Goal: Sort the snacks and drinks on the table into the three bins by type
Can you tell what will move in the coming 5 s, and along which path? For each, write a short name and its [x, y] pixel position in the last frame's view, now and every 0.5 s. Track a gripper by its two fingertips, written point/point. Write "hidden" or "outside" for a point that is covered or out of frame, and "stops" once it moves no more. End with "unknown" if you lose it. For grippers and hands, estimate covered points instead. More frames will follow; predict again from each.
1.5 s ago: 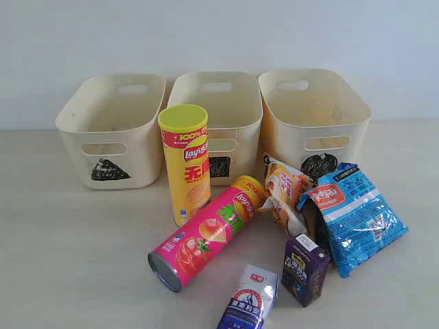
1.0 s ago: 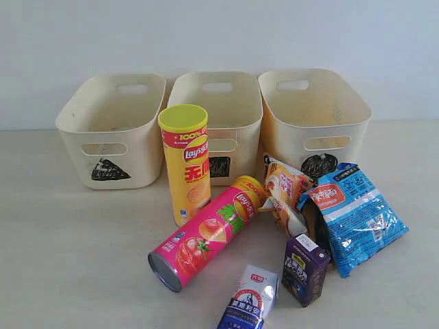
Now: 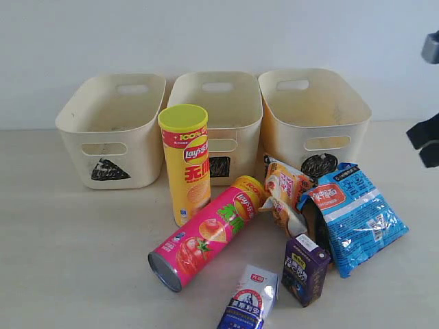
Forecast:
blue noodle packet: [354, 217] [354, 217] [354, 217] [354, 217] [354, 219] [353, 220] [358, 206] [367, 150] [358, 82] [331, 58] [310, 112]
robot's right gripper: [424, 161]/[424, 161] [360, 203]/[403, 185] [354, 217]/[392, 195] [363, 200]/[389, 194] [349, 214]/[371, 210] [356, 219]/[361, 218] [366, 202]/[371, 200] [382, 148]/[388, 145] [373, 81]/[384, 78] [346, 54]/[359, 50] [310, 83]/[345, 69]

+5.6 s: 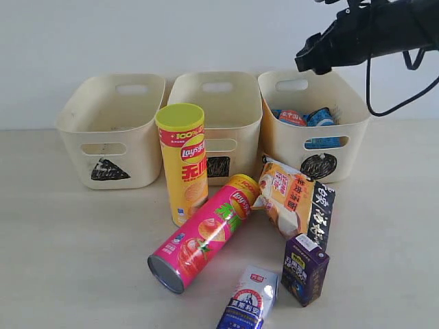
orange noodle packet: [296, 204] [296, 204] [296, 204] [296, 204] [296, 204] [297, 205] [298, 206] [302, 204] [316, 183] [328, 152] [323, 89]
pink chip can: [205, 234] [205, 234] [205, 234] [205, 234] [205, 234] [205, 234] [205, 234] [206, 234] [209, 236] [213, 239] [217, 241]
robot's right gripper: [298, 59]/[327, 46] [313, 99]/[313, 99] [300, 160]/[300, 160] [244, 205]/[292, 167] [261, 219]/[301, 188] [258, 228]/[297, 199] [269, 225]/[307, 197] [278, 226]/[306, 201] [306, 195]/[321, 181] [321, 167]/[339, 151] [315, 94]/[335, 81]

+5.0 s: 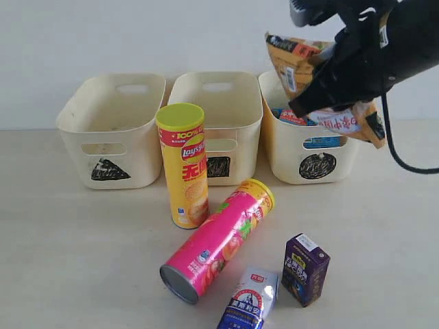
orange noodle packet: [323, 89] [311, 76] [299, 83] [288, 107] [284, 112] stops
robot's right gripper: [315, 94]/[335, 81] [305, 55]/[324, 49] [287, 76]/[304, 72] [277, 88]/[320, 75] [351, 71]/[352, 70] outside outside outside outside outside outside

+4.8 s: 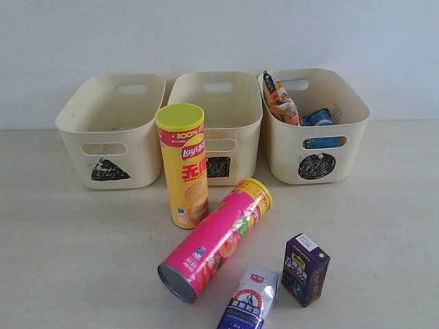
robot's left gripper: outside outside outside outside outside outside outside [87, 129]/[89, 131] [132, 150]/[157, 188] [144, 131]/[170, 170] [161, 116]/[187, 155]

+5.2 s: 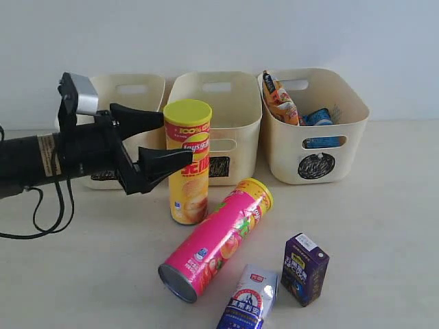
yellow chip can: [188, 161] [186, 159] [192, 159] [198, 161] [202, 163] [202, 164] [204, 164] [207, 162] [209, 158] [203, 127] [169, 70]
pink chip can: [216, 241] [216, 241] [216, 241] [216, 241] [216, 241] [216, 241] [217, 241] [218, 241] [223, 244] [227, 246] [217, 241]
robot's left gripper: [165, 121]/[191, 155] [163, 117]/[192, 146] [168, 119]/[193, 146] [179, 131]/[180, 132] [176, 133]/[187, 147] [178, 125]/[203, 163] [192, 114]/[221, 149] [200, 120]/[229, 152] [204, 118]/[223, 138] [197, 78]/[218, 97] [150, 12]/[180, 21]

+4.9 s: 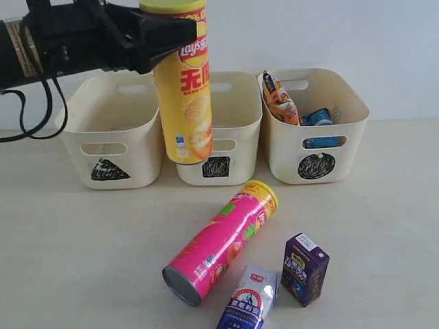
yellow chip can: [182, 77] [123, 50] [106, 52] [112, 87] [107, 103] [101, 115] [94, 116] [90, 117] stops
pink chip can: [220, 243] [207, 234] [203, 232] [208, 236] [215, 239] [218, 241] [210, 236] [206, 234] [212, 238] [217, 240] [213, 239]
robot's left gripper: [164, 18]/[192, 29] outside [87, 2]/[122, 7] [99, 51]/[131, 55] [91, 55]/[137, 59] [55, 0]/[97, 4] [51, 13]/[54, 13] [94, 62]/[96, 63] [157, 149]/[159, 152] [177, 189]/[218, 233] [195, 197]/[237, 239]

